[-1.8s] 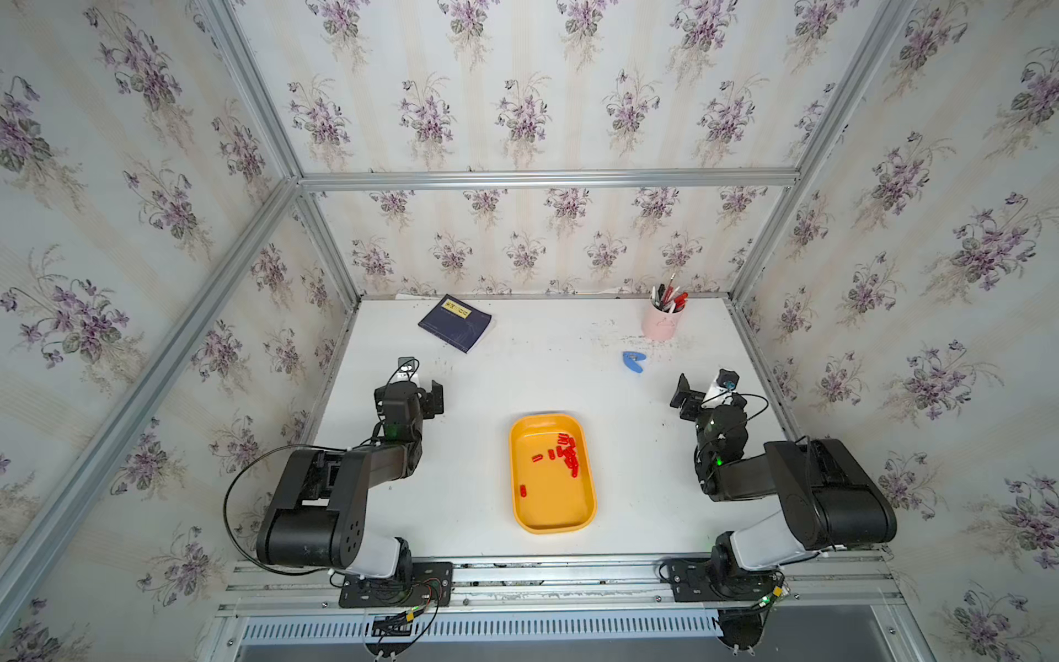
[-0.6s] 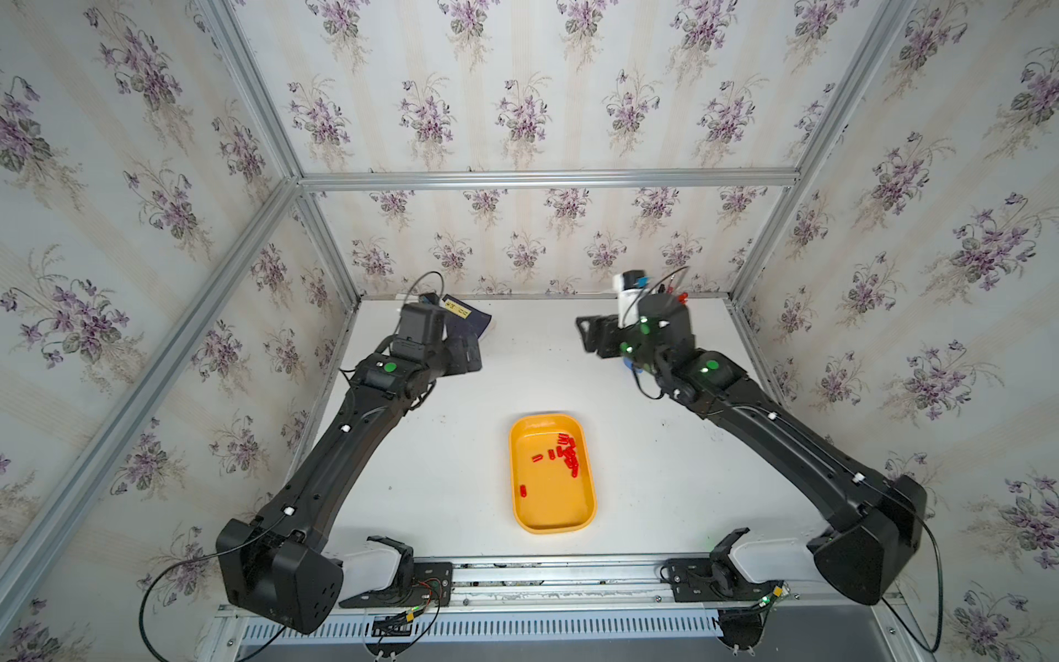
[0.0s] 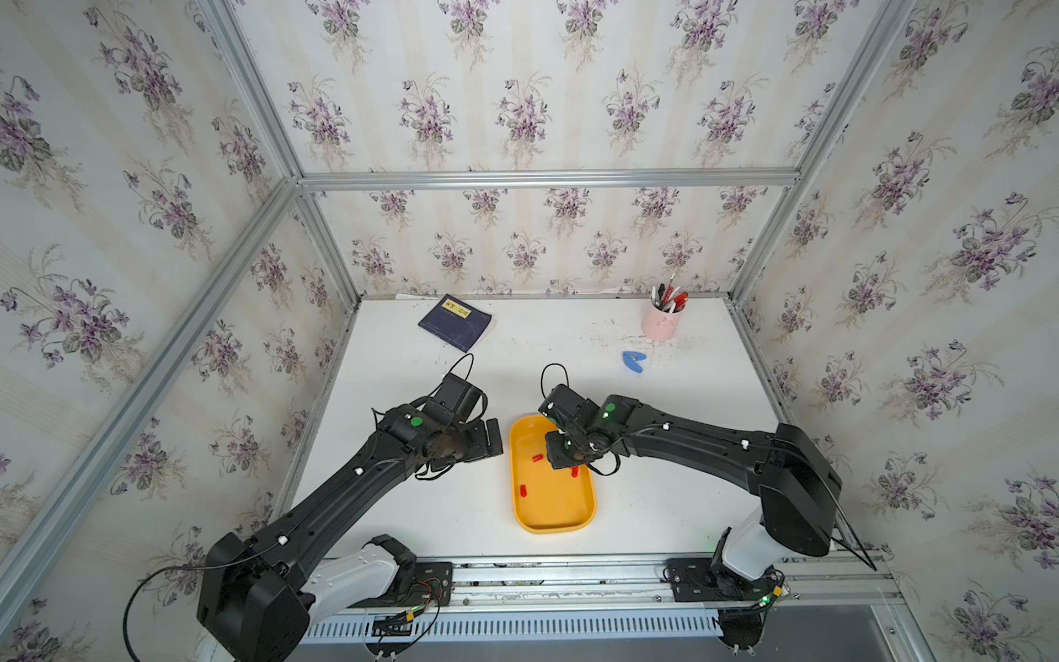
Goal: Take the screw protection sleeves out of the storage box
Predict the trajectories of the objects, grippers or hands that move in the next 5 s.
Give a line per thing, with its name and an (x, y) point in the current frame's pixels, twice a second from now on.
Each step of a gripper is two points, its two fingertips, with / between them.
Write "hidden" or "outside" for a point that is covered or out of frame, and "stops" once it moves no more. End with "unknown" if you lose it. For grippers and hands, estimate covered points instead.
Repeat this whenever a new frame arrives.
robot's left gripper: (459, 455)/(501, 443) (461, 454)/(503, 444) (462, 455)/(504, 445) (462, 455)/(504, 446) (461, 456)/(504, 447) (462, 456)/(504, 448) (465, 453)/(507, 446) (467, 454)/(508, 446) (467, 456)/(509, 449) (464, 460)/(505, 453) (507, 430)/(535, 443)
robot's right gripper: (550, 457)/(566, 454) (553, 451)/(565, 449) (555, 447)/(564, 446) (554, 451)/(561, 450) (553, 447)/(557, 447) (593, 411)/(598, 411) (629, 433)/(634, 434) (625, 430)/(638, 430) (583, 413)/(598, 411) (543, 450)/(555, 445) (577, 402)/(591, 403)

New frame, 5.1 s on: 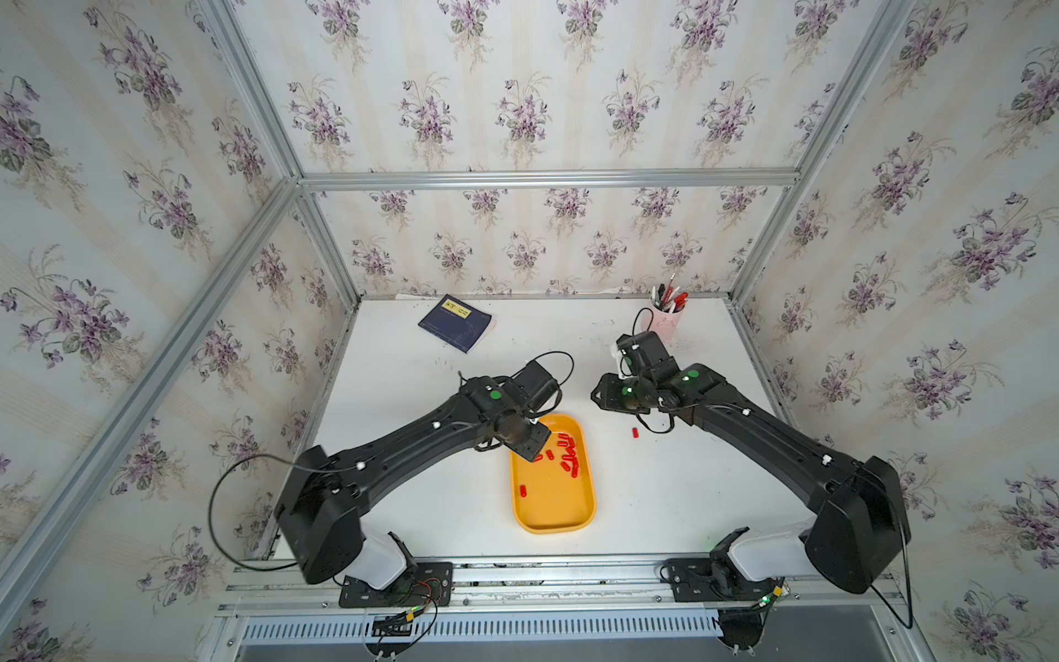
red screw sleeve: (536, 457) hidden hidden hidden hidden hidden hidden (439, 454) (404, 469) (369, 484) hidden
robot's left gripper: (517, 432)/(539, 446) (529, 446)/(543, 459) (531, 453)/(544, 466) (532, 452)/(543, 462) (536, 449)/(543, 455) (539, 434)/(544, 438) (475, 423)/(483, 423) (446, 430)/(463, 431) (386, 463)/(392, 459) (394, 466)/(399, 462) (402, 461)/(408, 457)

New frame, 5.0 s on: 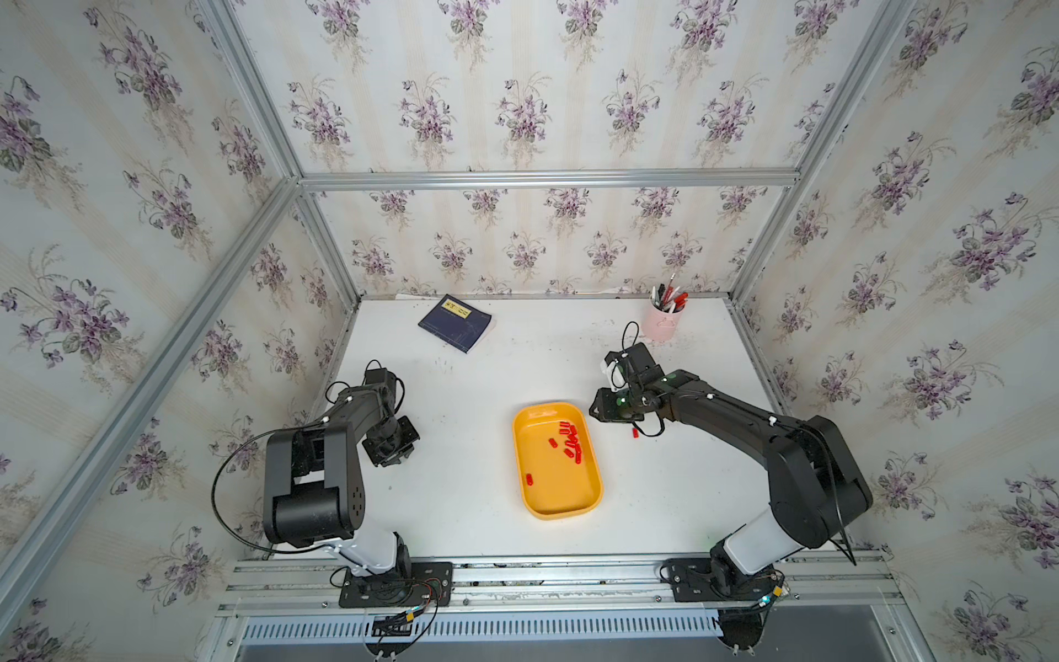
robot's left gripper: (402, 461)/(408, 457) (395, 434)/(411, 422) (346, 499)/(377, 466) (332, 509)/(354, 482) (334, 503)/(350, 485) (338, 504)/(349, 490) (353, 482)/(356, 478) (446, 428)/(452, 425) (462, 437)/(472, 434) (457, 433)/(475, 430) (446, 426)/(476, 419)
robot's right gripper: (590, 412)/(602, 412) (586, 404)/(597, 404) (580, 392)/(591, 392) (582, 398)/(593, 399) (581, 398)/(592, 399) (583, 401)/(594, 402) (587, 402)/(598, 402) (597, 401)/(609, 402) (598, 406)/(610, 406) (600, 398)/(613, 399) (559, 429)/(571, 427)

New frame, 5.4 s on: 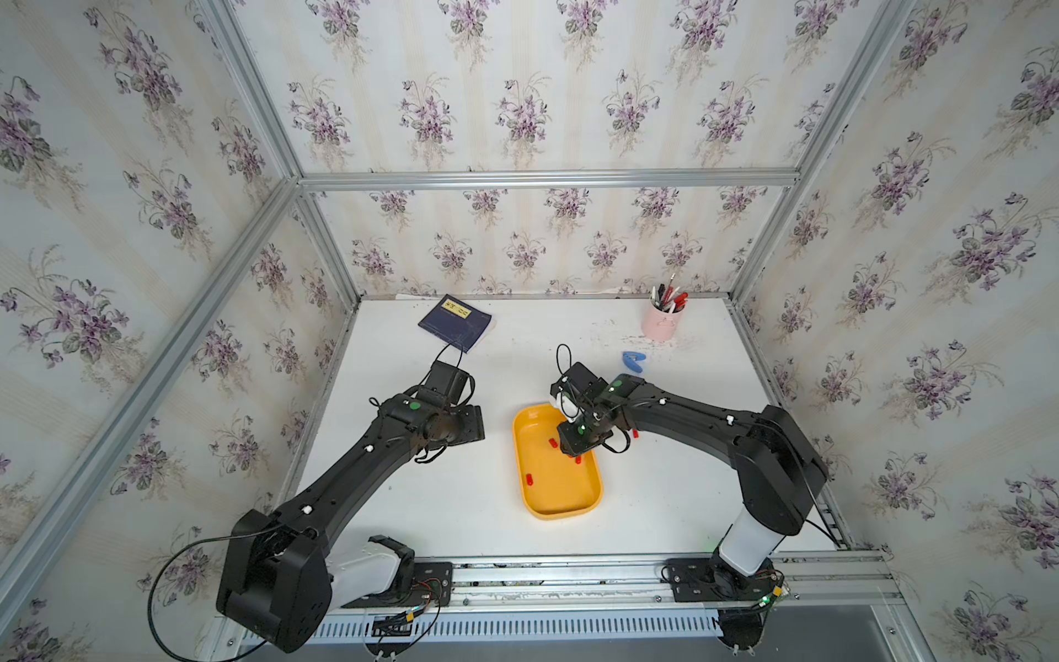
robot's left gripper: (453, 435)/(482, 428) (454, 439)/(483, 432) (454, 440)/(483, 433) (454, 439)/(483, 432) (453, 441)/(482, 435) (455, 445)/(484, 438) (479, 448)/(508, 443) (505, 459)/(530, 454) (512, 457)/(536, 453) (511, 455)/(536, 451) (509, 442)/(537, 437)
robot's right gripper: (563, 450)/(574, 445) (564, 453)/(575, 447) (567, 456)/(577, 451) (566, 456)/(577, 451) (555, 447)/(567, 441) (576, 464)/(588, 456) (575, 465)/(586, 458) (574, 469)/(582, 465) (573, 471)/(582, 467) (576, 466)/(580, 464) (583, 419)/(587, 418)

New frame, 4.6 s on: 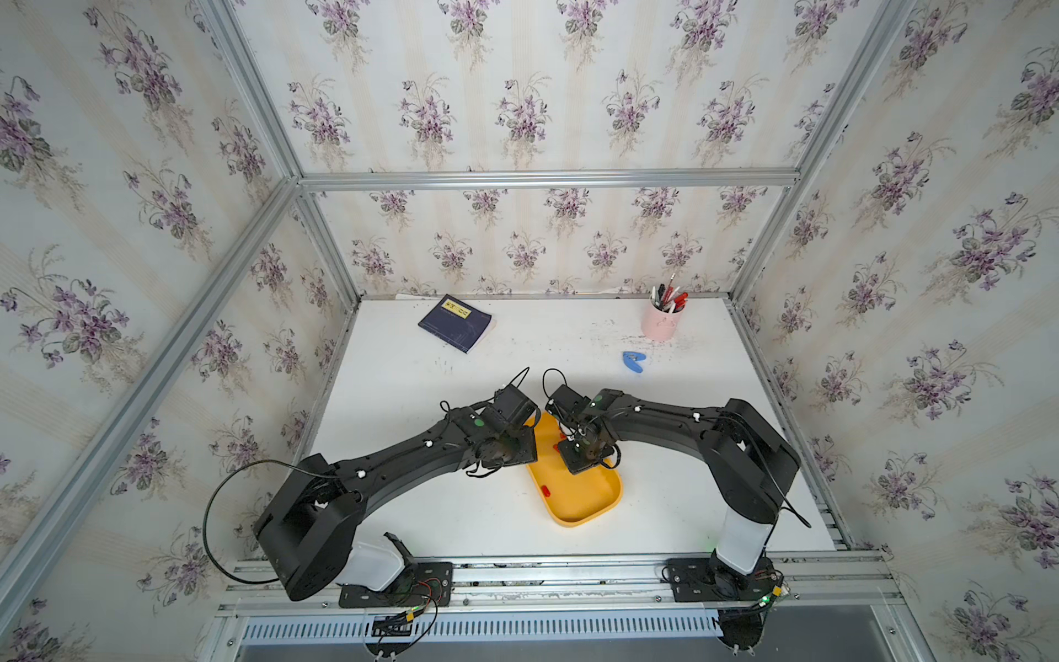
robot's right gripper: (576, 465)/(579, 464) (594, 412)/(597, 411) (644, 433)/(648, 433) (644, 429)/(649, 429) (643, 411)/(661, 411) (566, 437)/(580, 430) (550, 453)/(562, 444) (550, 452)/(561, 444) (553, 447)/(557, 444) (561, 424)/(566, 422) (622, 421)/(628, 421)

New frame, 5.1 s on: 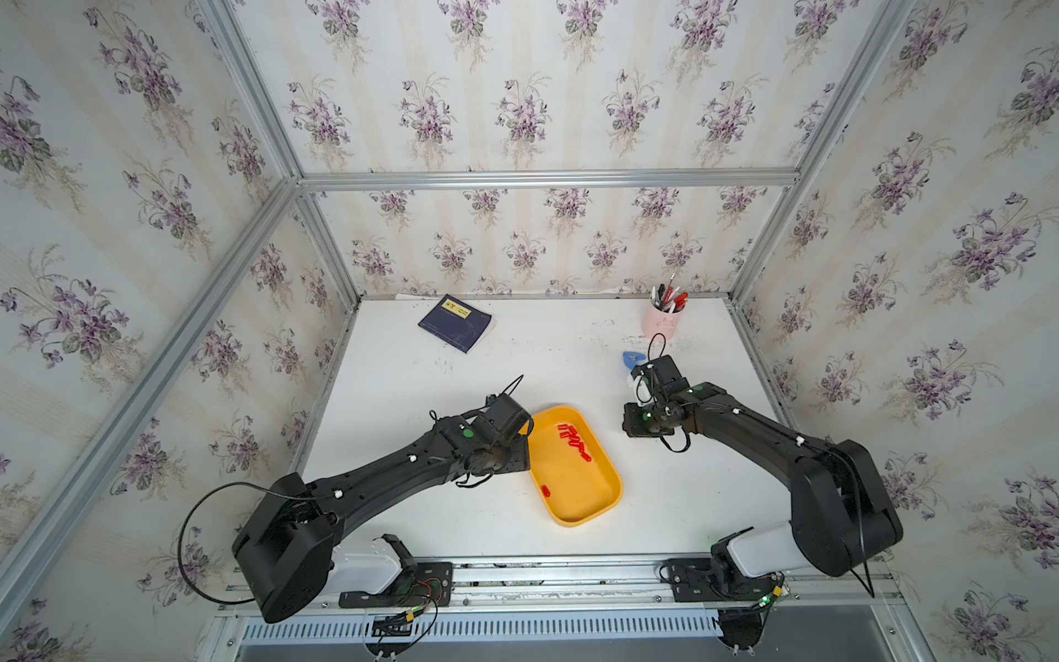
robot's left gripper: (498, 460)/(527, 457) (498, 461)/(527, 457) (496, 463)/(526, 459) (496, 464)/(526, 460) (501, 465)/(530, 461) (505, 464)/(533, 461) (508, 464)/(534, 462) (518, 458)/(530, 457) (529, 446)/(532, 446) stops
robot's right gripper: (624, 427)/(629, 428) (621, 431)/(626, 431) (620, 431)/(630, 431) (612, 407)/(623, 406) (572, 442)/(582, 438) (578, 457)/(589, 452) (581, 459)/(592, 454) (576, 450)/(588, 445) (572, 435)/(585, 431) (576, 427)/(589, 425) (567, 429)/(579, 427)

